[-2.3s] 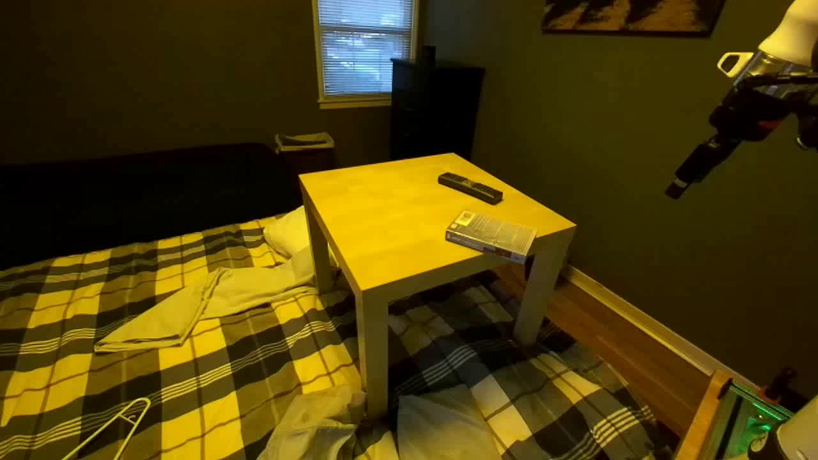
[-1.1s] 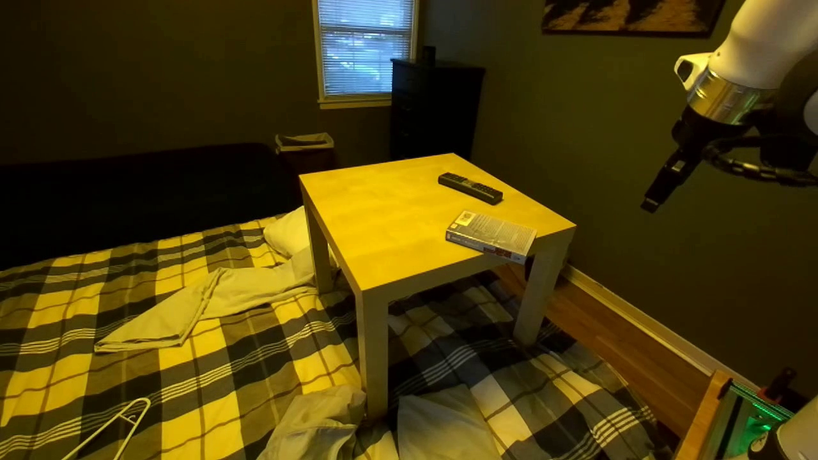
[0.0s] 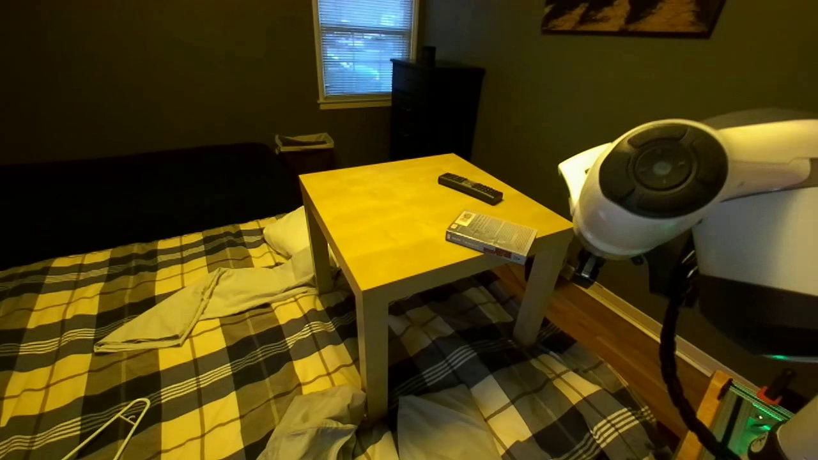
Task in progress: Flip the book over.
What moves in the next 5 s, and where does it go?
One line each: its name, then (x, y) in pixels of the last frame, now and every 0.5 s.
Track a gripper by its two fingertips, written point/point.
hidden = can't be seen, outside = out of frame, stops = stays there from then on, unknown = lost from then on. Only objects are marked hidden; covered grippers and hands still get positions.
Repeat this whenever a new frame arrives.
gripper: (604, 218)/(582, 265) (604, 249)/(579, 294) (603, 247)/(579, 293) (598, 243)/(573, 289) (578, 243)/(552, 286) (563, 239)/(536, 278) (545, 243)/(520, 281) (531, 237)/(510, 272) (526, 234)/(509, 264) (520, 231)/(506, 259) (521, 233)/(517, 244)

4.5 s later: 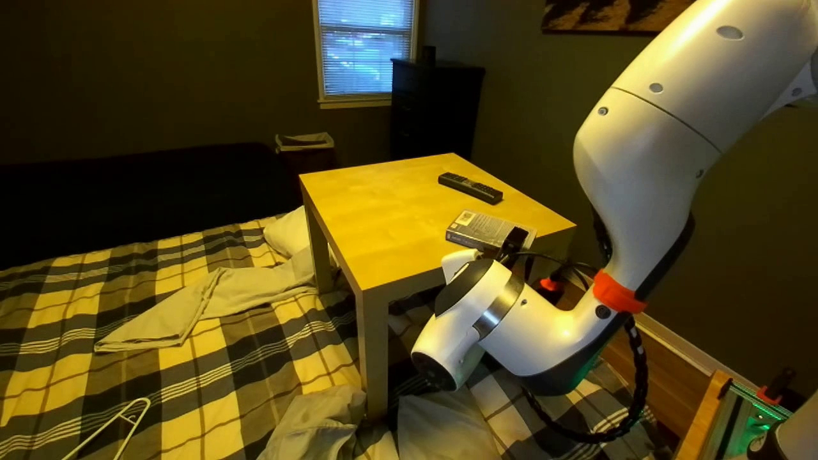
paperback book: (491, 236) (496, 226) (486, 217) (474, 207) (467, 197) (468, 194) (462, 197) (449, 202) (437, 207) (424, 209) (412, 210)
gripper: (520, 231)/(506, 258) (521, 233)/(517, 244) (516, 229)/(512, 240) (502, 210)/(500, 223) (488, 186)/(488, 201) (485, 188)/(485, 203) (487, 190)/(484, 204) (468, 191)/(460, 201) (463, 202)/(453, 209) (443, 209)/(431, 211) (436, 213)/(424, 215)

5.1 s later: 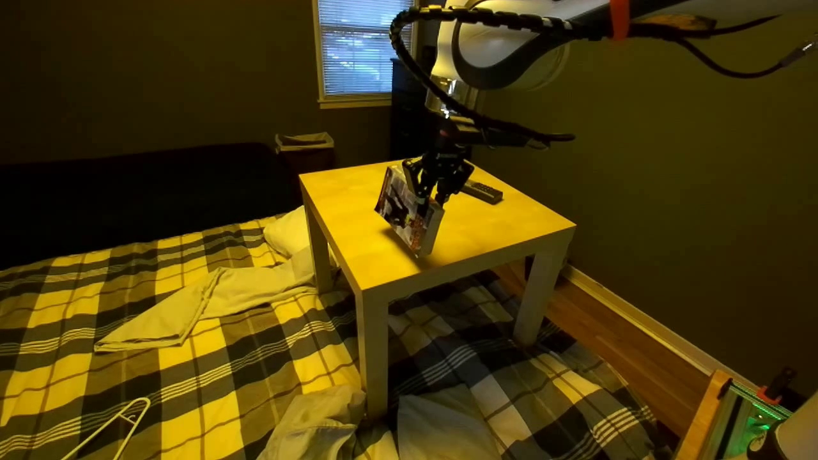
paperback book: (409, 211) (388, 197) (374, 175) (362, 171) (360, 182) (363, 192) (364, 196) stops
gripper: (436, 214)/(423, 215) (410, 200)/(397, 197) (393, 179)/(383, 171) (376, 177)/(369, 166) (375, 191)/(368, 181) (378, 202)/(371, 194) (384, 203)/(372, 190) (394, 205)/(373, 186) (413, 167)/(385, 153) (459, 118)/(425, 116) (505, 115)/(470, 124)

